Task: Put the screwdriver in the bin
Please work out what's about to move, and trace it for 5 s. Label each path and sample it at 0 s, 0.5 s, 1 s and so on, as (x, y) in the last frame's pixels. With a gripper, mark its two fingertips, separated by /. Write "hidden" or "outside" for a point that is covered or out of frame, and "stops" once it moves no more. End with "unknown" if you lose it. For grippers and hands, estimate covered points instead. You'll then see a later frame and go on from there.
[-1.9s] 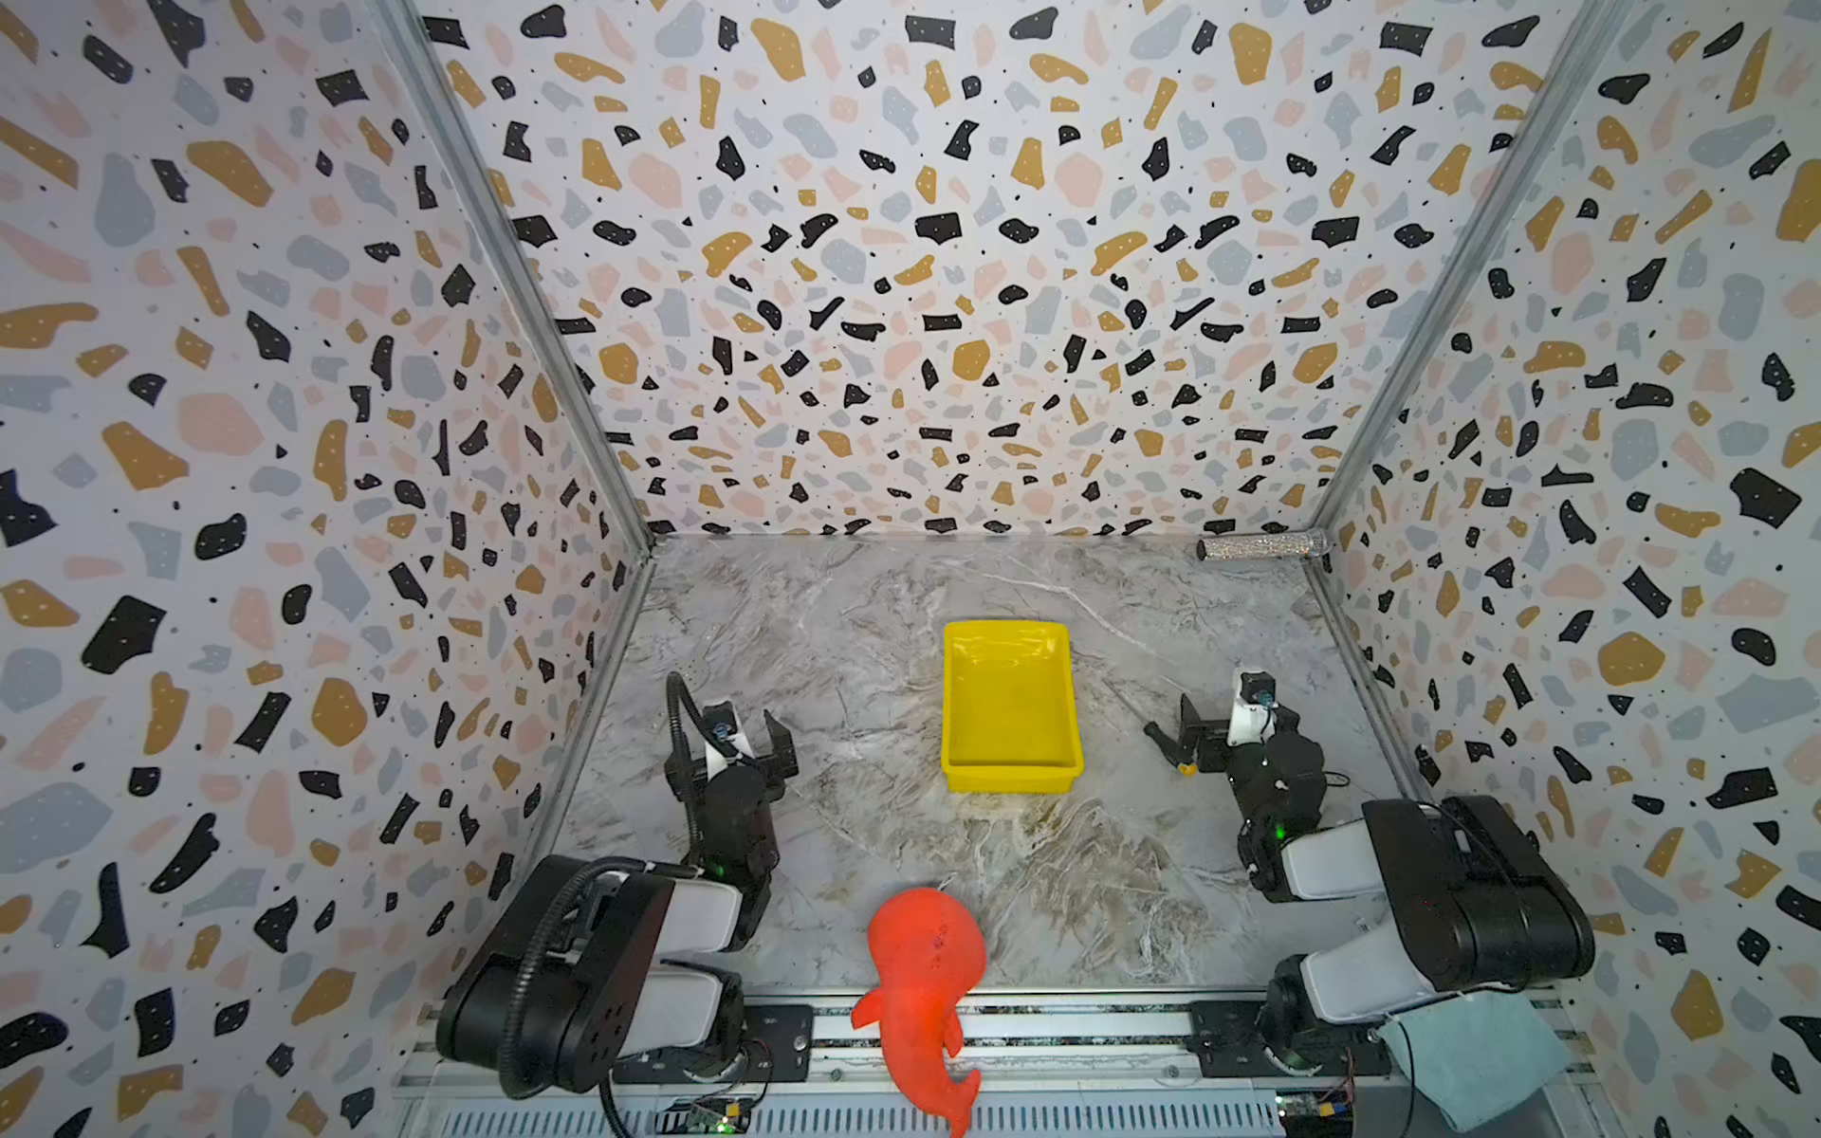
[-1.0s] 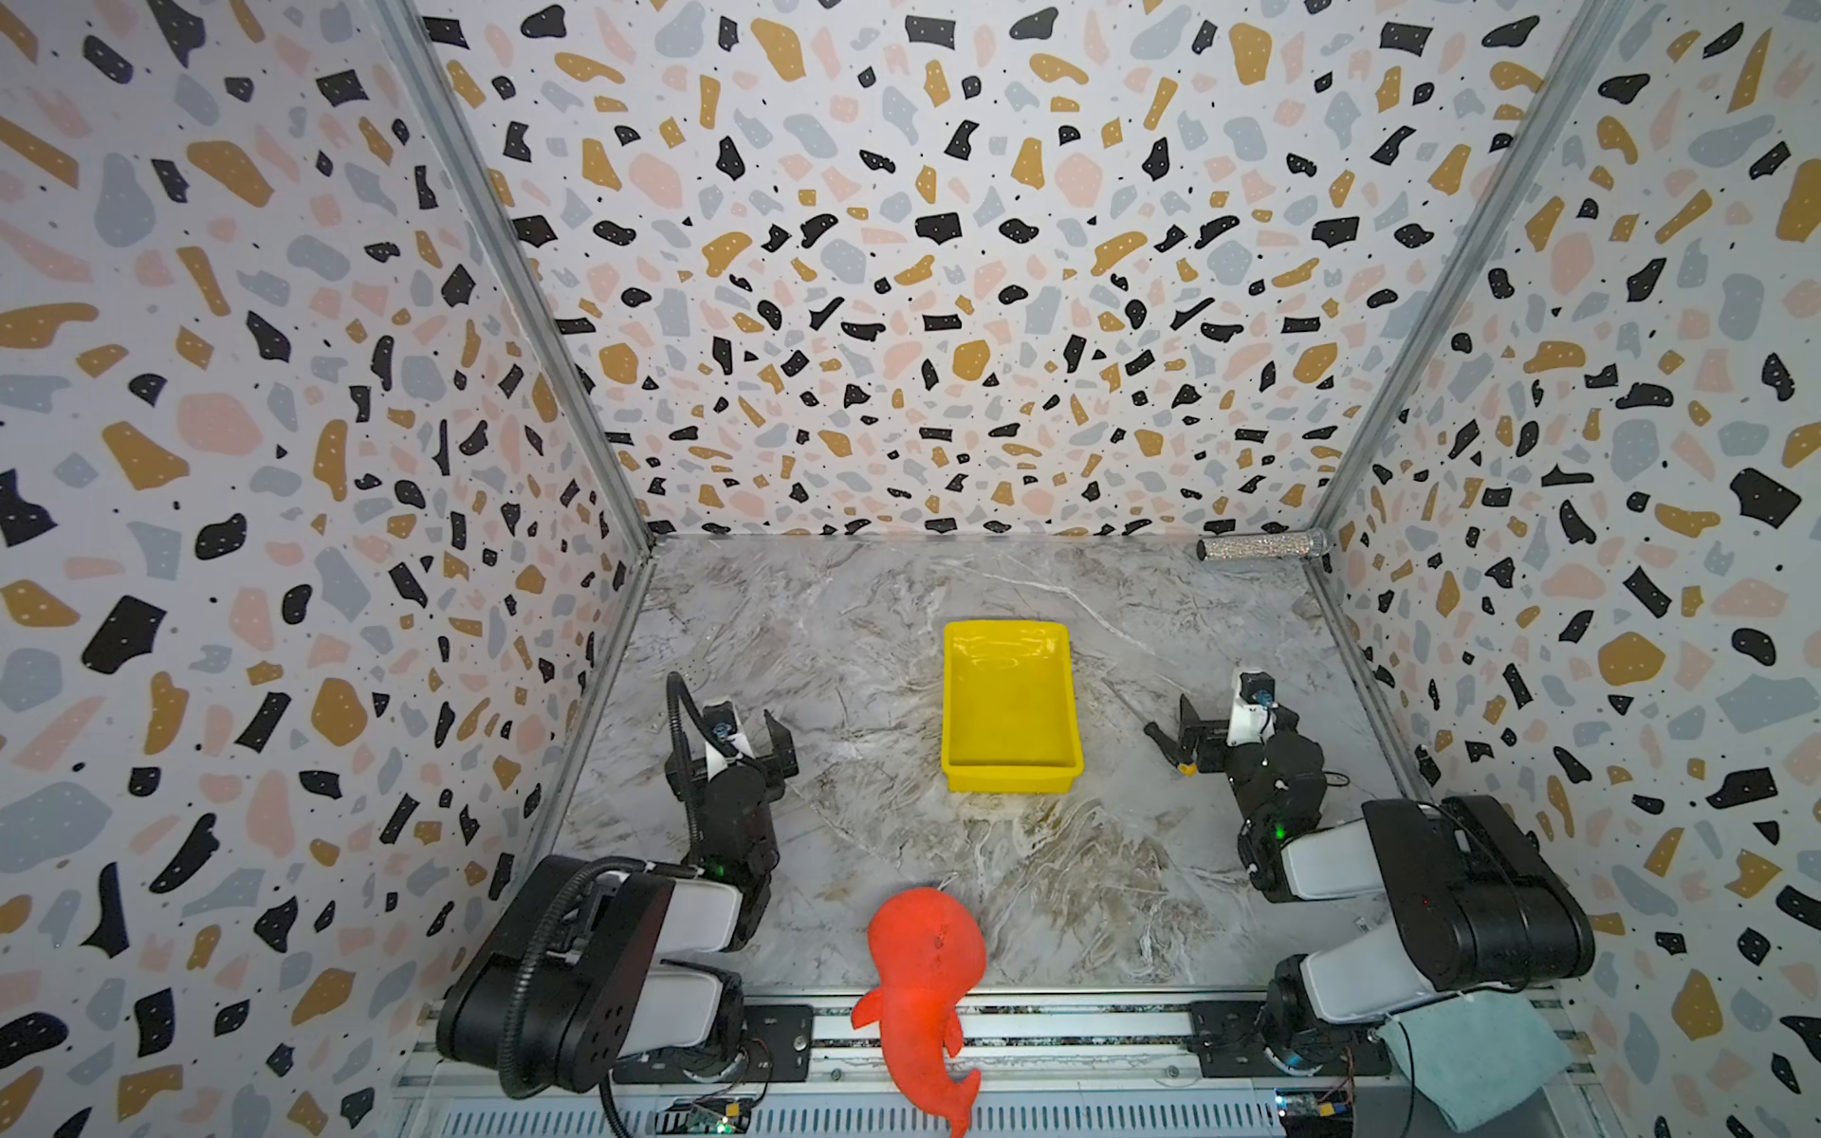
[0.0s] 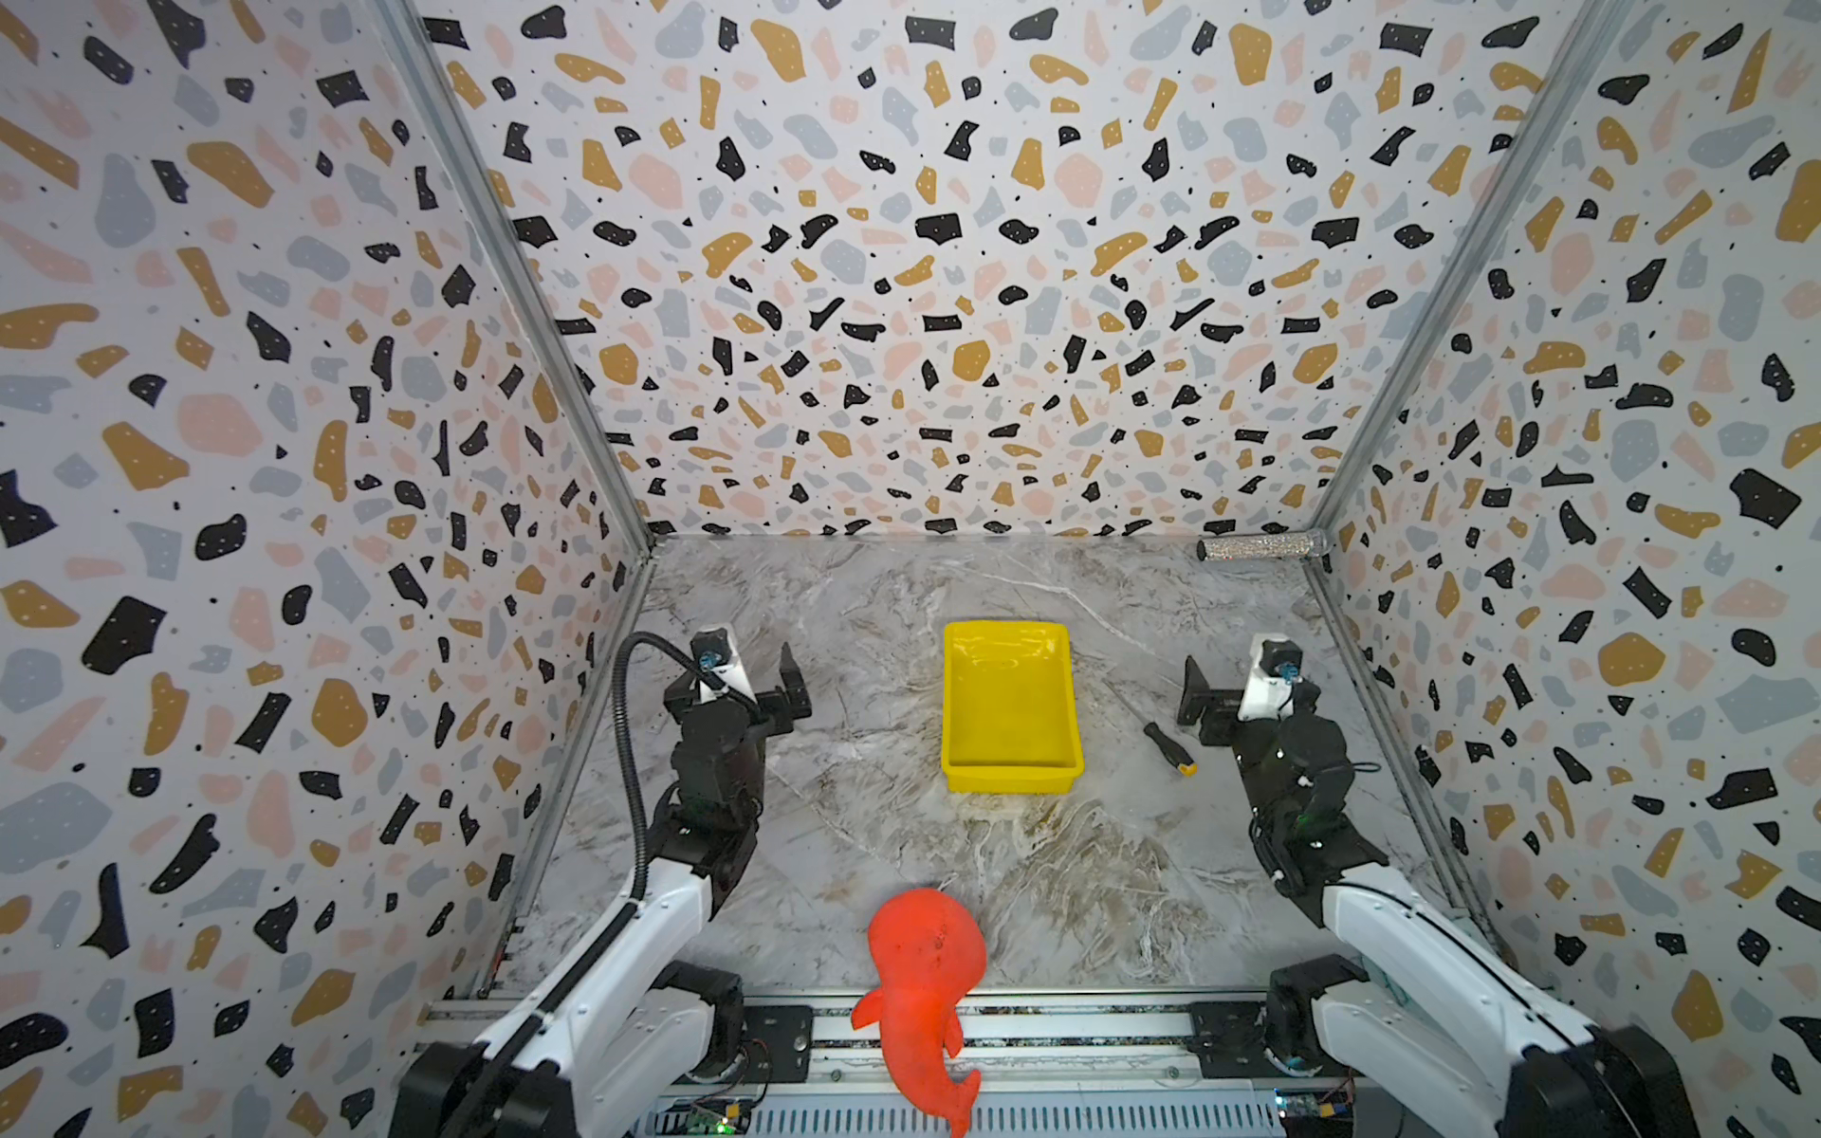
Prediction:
black and yellow screwdriver: (1155, 734) (1155, 734) (1155, 734) (1155, 734) (1155, 734) (1155, 734) (1155, 734) (1155, 739) (1153, 731) (1095, 721) (1024, 711)
left gripper: (694, 652)/(785, 643) (705, 714)/(791, 704) (696, 766)/(778, 740) (681, 798)/(760, 749) stops
right gripper: (1189, 654)/(1283, 657) (1186, 733)/(1269, 741) (1193, 766)/(1263, 783) (1182, 751)/(1233, 761) (1144, 762)/(1173, 733) (1144, 759)/(1185, 741) (1146, 755)/(1177, 747) (1149, 758)/(1171, 753) (1145, 750)/(1165, 745) (1087, 740)/(1107, 734) (1016, 729)/(1035, 723)

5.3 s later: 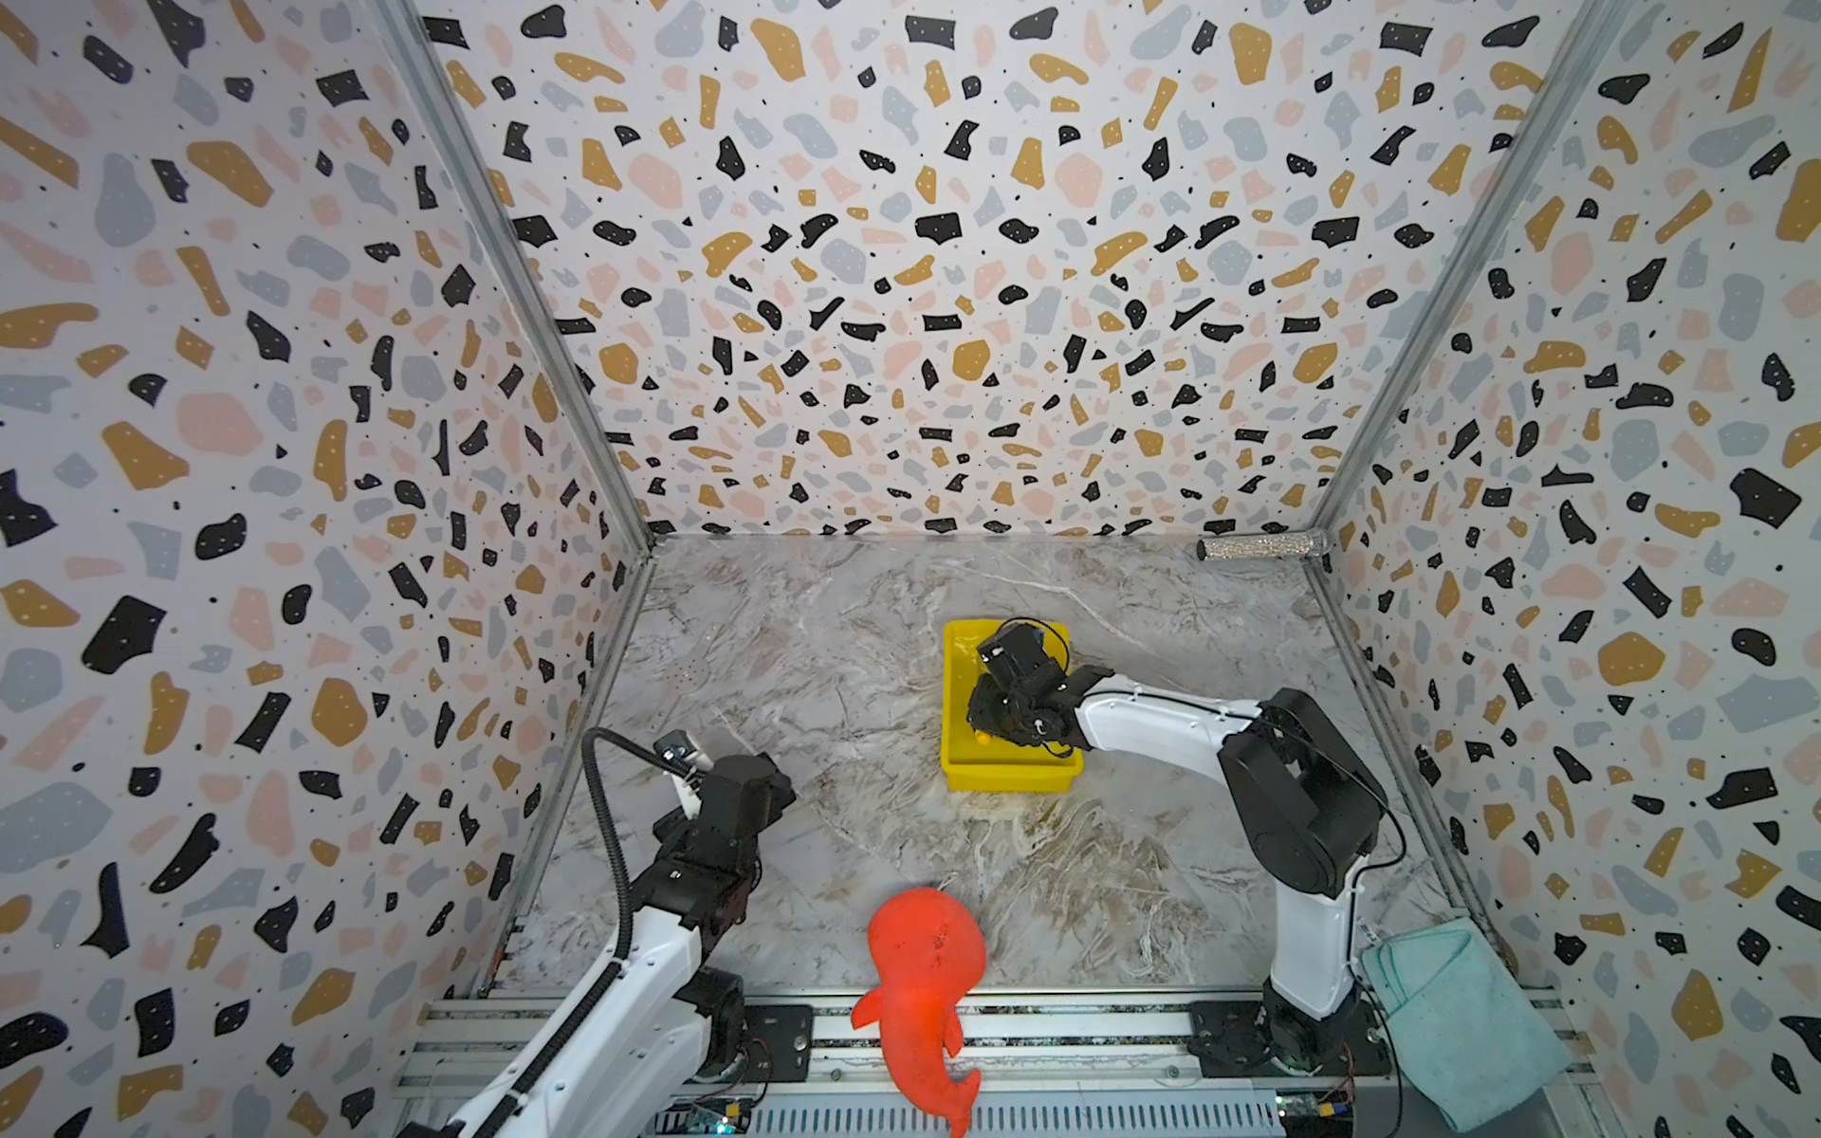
left gripper: (691, 805)/(768, 754) (691, 805)/(768, 754) (694, 802)/(771, 751) (694, 802)/(771, 751) (694, 802)/(771, 751) (694, 802)/(771, 751) (694, 802)/(771, 751) (694, 801)/(771, 751) (684, 770)/(761, 724) (679, 732)/(759, 702) (681, 720)/(765, 703)
right gripper: (973, 723)/(993, 717) (962, 725)/(1004, 717) (1070, 706)/(1110, 711) (1146, 668)/(1231, 671) (1179, 687)/(1268, 690) (1197, 706)/(1283, 710) (1198, 694)/(1284, 699) stops

